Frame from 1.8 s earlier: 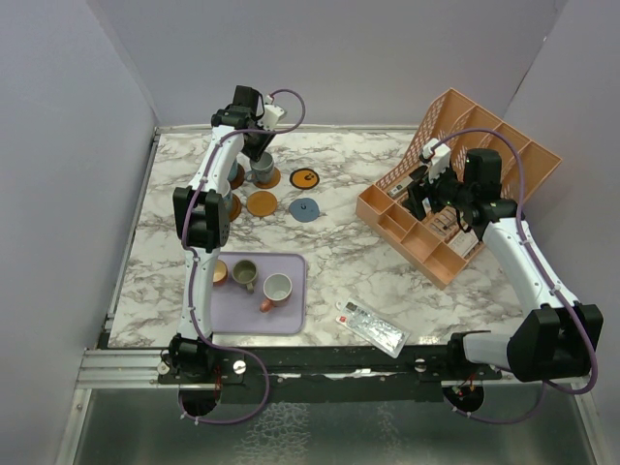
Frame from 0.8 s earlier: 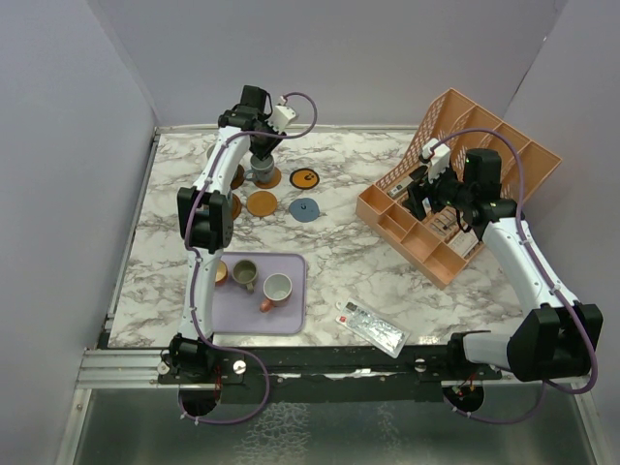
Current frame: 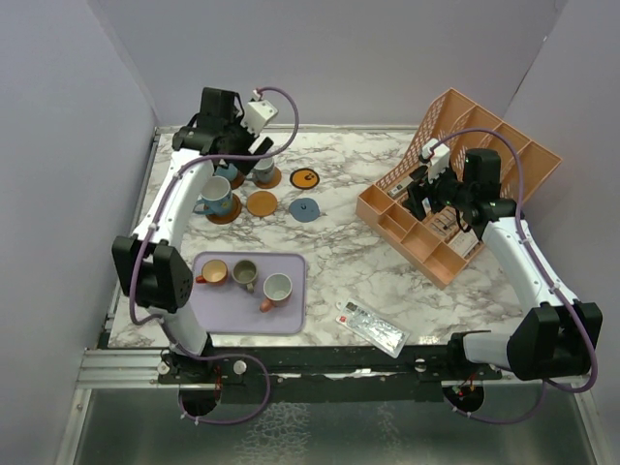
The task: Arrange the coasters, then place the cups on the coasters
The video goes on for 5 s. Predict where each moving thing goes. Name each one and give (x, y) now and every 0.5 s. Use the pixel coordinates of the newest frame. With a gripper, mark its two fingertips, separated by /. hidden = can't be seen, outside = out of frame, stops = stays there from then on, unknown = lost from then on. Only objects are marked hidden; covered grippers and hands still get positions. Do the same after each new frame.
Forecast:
pink cup with white interior: (276, 290) (276, 290) (276, 290) (276, 290) (276, 290) (276, 292) (275, 293) (284, 255) (264, 202) (259, 193) (258, 192)
robot's left gripper: (228, 140)/(253, 163) (222, 217)/(244, 240) (255, 243)/(271, 265) (269, 268)/(277, 291) (271, 278)/(274, 286) (274, 280)/(277, 288) (276, 282)/(277, 285) (284, 244)/(285, 246) (256, 192)/(258, 193) (253, 184)/(255, 186) (253, 182)/(255, 183)

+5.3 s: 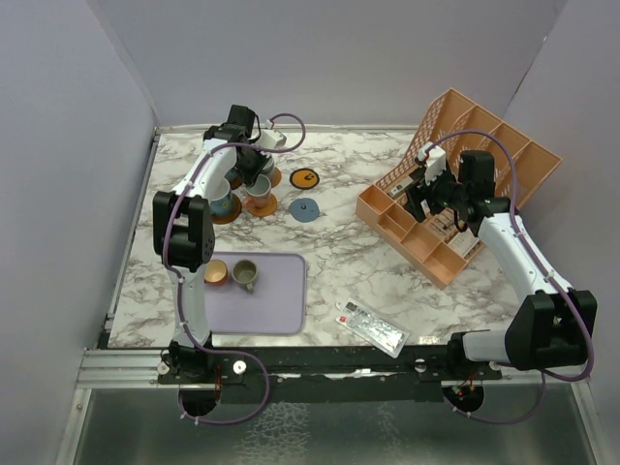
robot's left gripper: (251, 183)/(253, 185) (252, 185)/(254, 186) (252, 185)/(254, 187) (249, 169)/(259, 177) (243, 157)/(261, 171) (226, 144)/(251, 164) (213, 156)/(244, 179) (217, 180)/(247, 203) (228, 226)/(247, 248) (230, 255)/(241, 268) (241, 263)/(246, 270)

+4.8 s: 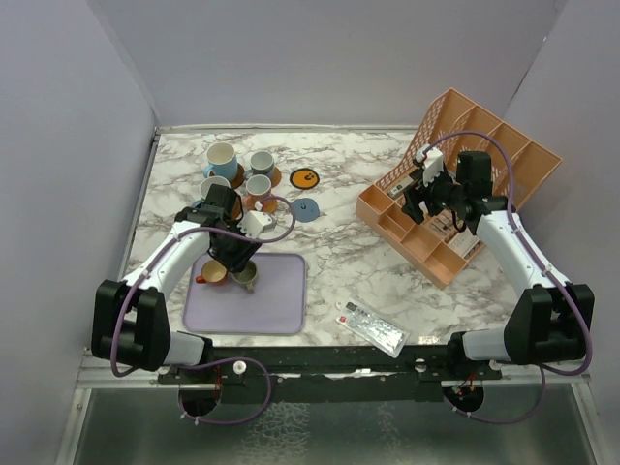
olive green cup: (245, 274) (256, 287) (267, 286) (268, 286) (270, 287) (276, 292) (276, 292) (277, 287) (286, 253) (296, 203) (300, 179)
robot's left gripper: (236, 261)/(243, 270) (256, 271)/(259, 277) (264, 266)/(268, 276) (254, 263)/(263, 282) (271, 273)/(276, 286) (278, 261)/(284, 284) (273, 271)/(277, 287) (274, 279)/(275, 282) (287, 245)/(288, 246) (289, 189)/(290, 190) (299, 168)/(300, 169)

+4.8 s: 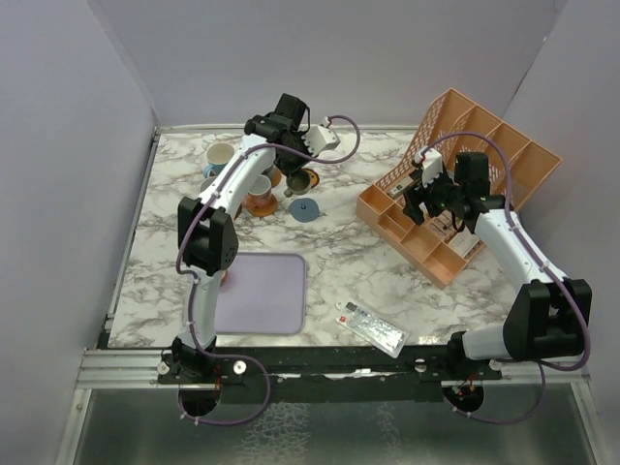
robot's left gripper: (295, 173)/(295, 174) (297, 167)/(298, 168) (296, 165)/(296, 166) (296, 167)/(297, 168) (297, 167)/(297, 168) (297, 165)/(299, 168) (297, 164)/(301, 170) (297, 157)/(304, 168) (284, 139)/(297, 157) (240, 193)/(255, 214) (206, 240)/(223, 262)

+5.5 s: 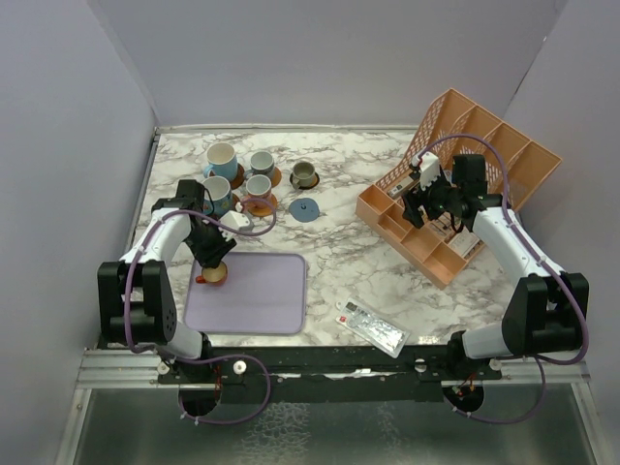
small red-orange cup: (213, 273) (221, 268) (246, 244) (273, 215) (296, 198) (298, 201) stops
robot's left gripper: (213, 257)/(218, 266) (216, 264)/(216, 265) (230, 247)/(231, 249) (273, 205)/(274, 206) (293, 189)/(294, 191) (295, 193)/(296, 195) (297, 193)/(298, 194) (298, 196)/(298, 197) (298, 191)/(302, 197) (296, 180)/(307, 197) (283, 162)/(301, 189)

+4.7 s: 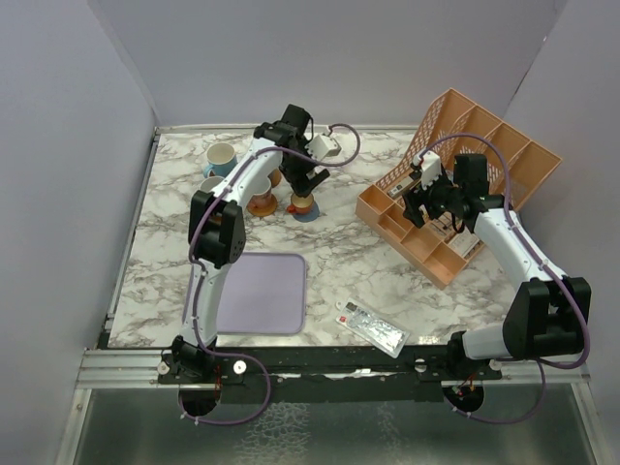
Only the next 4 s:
robot's left gripper: (292, 173)/(307, 196) (274, 163)/(295, 190) (243, 156)/(272, 180) (189, 164)/(227, 176) (182, 171)/(223, 176) (177, 180)/(217, 185) (169, 179)/(211, 184) (172, 181)/(213, 187) (172, 184)/(213, 190)
robot's right gripper: (404, 214)/(425, 196) (409, 208)/(435, 188) (418, 198)/(448, 181) (423, 179)/(457, 164) (422, 176)/(457, 165) (428, 180)/(465, 166) (431, 178)/(470, 162) stops

